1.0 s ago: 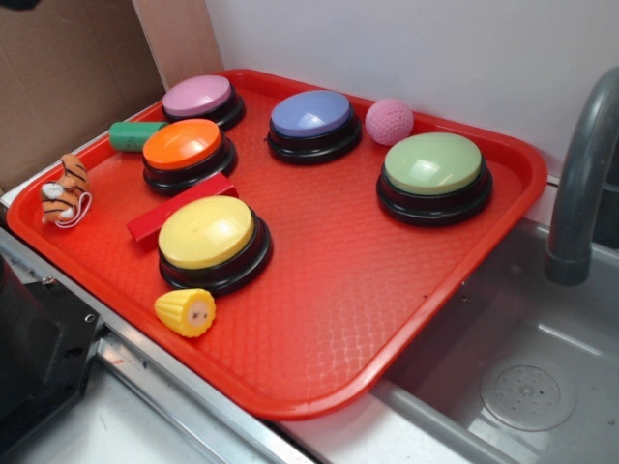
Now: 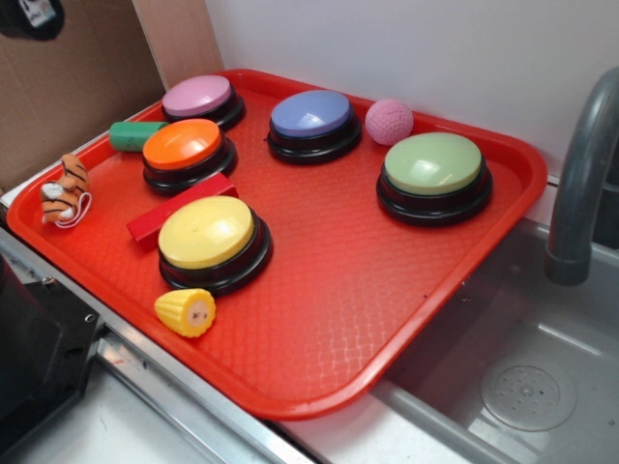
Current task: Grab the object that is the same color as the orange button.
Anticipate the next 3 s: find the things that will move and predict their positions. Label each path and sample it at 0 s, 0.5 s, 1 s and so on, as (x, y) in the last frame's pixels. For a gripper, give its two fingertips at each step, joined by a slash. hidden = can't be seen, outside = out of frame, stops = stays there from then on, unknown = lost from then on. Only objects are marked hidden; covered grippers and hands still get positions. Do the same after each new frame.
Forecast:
orange striped plush tiger: (65, 190) (65, 190) (65, 190) (64, 191) (63, 192) (68, 184) (93, 140)
robot's right gripper: outside/(49, 31) outside/(49, 76) outside/(64, 150) (27, 185)/(93, 183) (47, 194)/(92, 193) (52, 199)/(89, 197) (78, 141)/(114, 140)

